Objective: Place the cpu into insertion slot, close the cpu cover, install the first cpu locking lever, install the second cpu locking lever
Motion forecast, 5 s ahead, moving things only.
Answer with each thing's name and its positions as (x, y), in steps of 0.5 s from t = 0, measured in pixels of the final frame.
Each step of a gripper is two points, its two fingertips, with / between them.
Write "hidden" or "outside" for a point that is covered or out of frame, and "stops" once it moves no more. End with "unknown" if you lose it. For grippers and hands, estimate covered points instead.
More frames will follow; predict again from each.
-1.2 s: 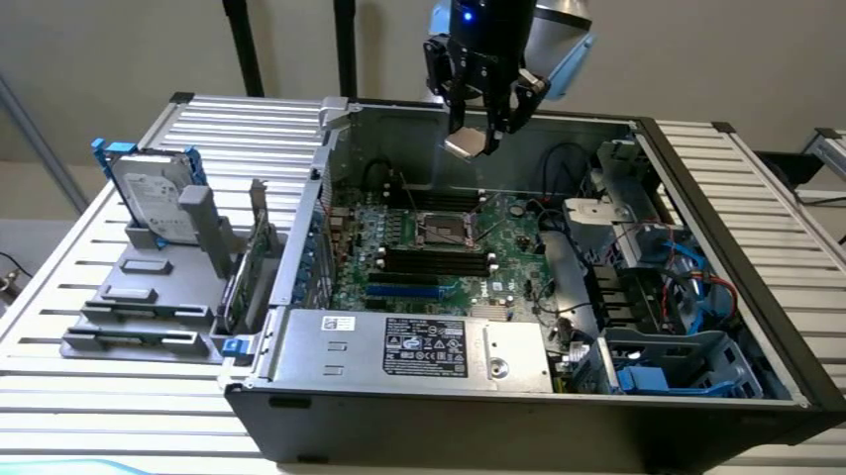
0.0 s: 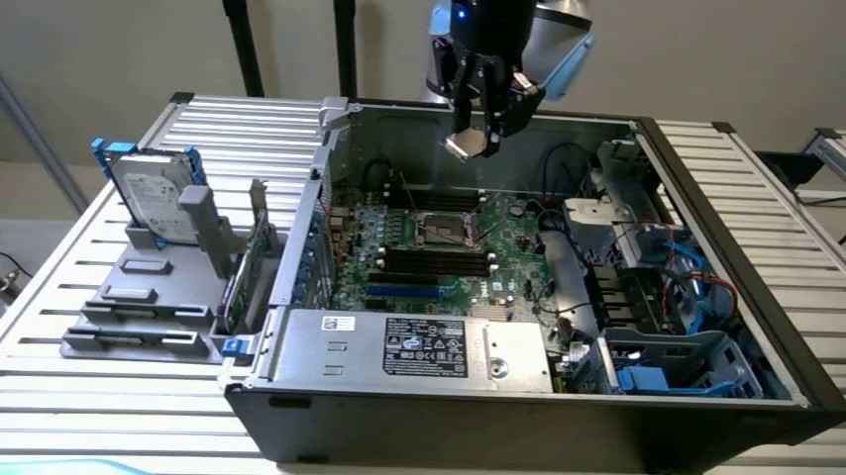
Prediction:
silver CPU chip: (465, 144) (466, 145) (467, 146) (467, 147) (467, 148) (467, 152) (466, 156) (465, 161) (463, 165) (462, 169) (460, 174)
gripper: (487, 153)/(461, 134) (487, 154)/(464, 134) (486, 156)/(466, 135) (485, 158)/(468, 136) (484, 160)/(470, 138) (482, 165)/(471, 142) (479, 170)/(472, 147) (477, 175)/(471, 153) (474, 179)/(469, 157) (472, 184)/(468, 161) (471, 190)/(466, 167)

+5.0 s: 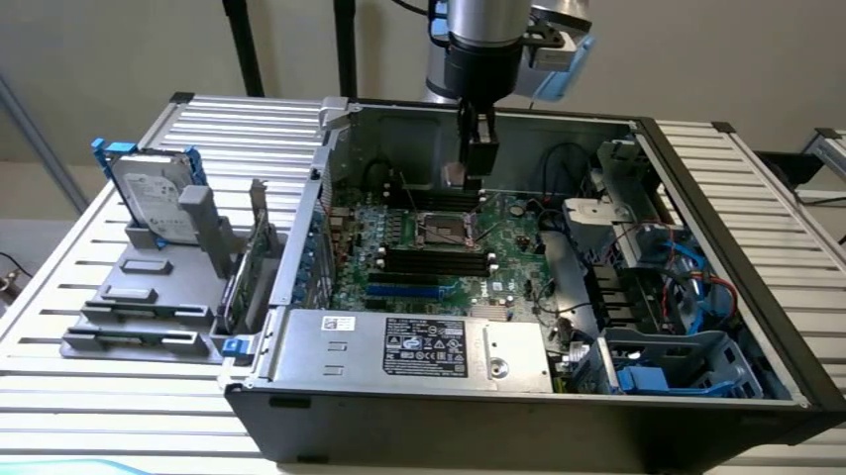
silver CPU chip: (460, 174) (458, 178) (456, 183) (455, 188) (454, 193) (454, 198) (453, 201) (452, 205) (451, 208) (450, 212) (449, 216)
gripper: (471, 190)/(466, 167) (468, 194)/(464, 172) (466, 198)/(462, 175) (465, 203)/(461, 181) (464, 209)/(460, 186) (462, 214)/(458, 191) (461, 218)/(457, 195) (459, 220)/(456, 198) (458, 224)/(454, 201) (457, 228)/(454, 206) (456, 233)/(453, 211)

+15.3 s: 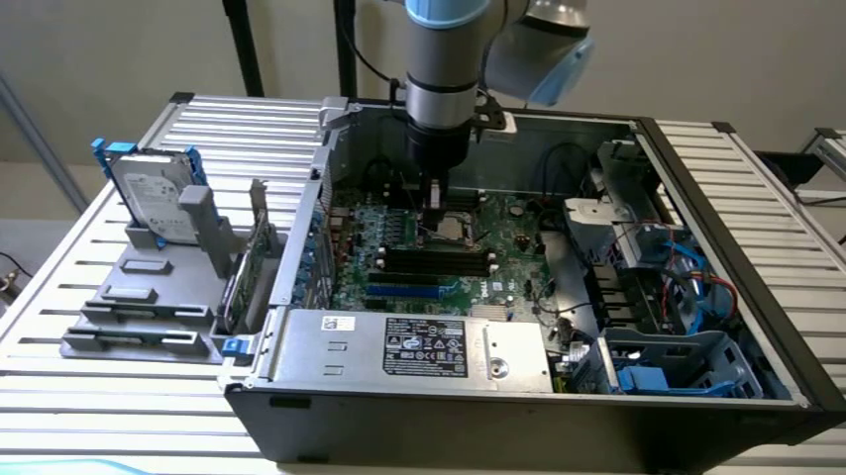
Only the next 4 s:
gripper: (428, 234)/(428, 222) (415, 226)/(415, 226) (415, 226)/(415, 225) (415, 226)/(415, 225) (415, 226)/(415, 225) (415, 226)/(415, 225) (429, 225)/(429, 225) (445, 219)/(445, 218) (461, 211)/(461, 211)

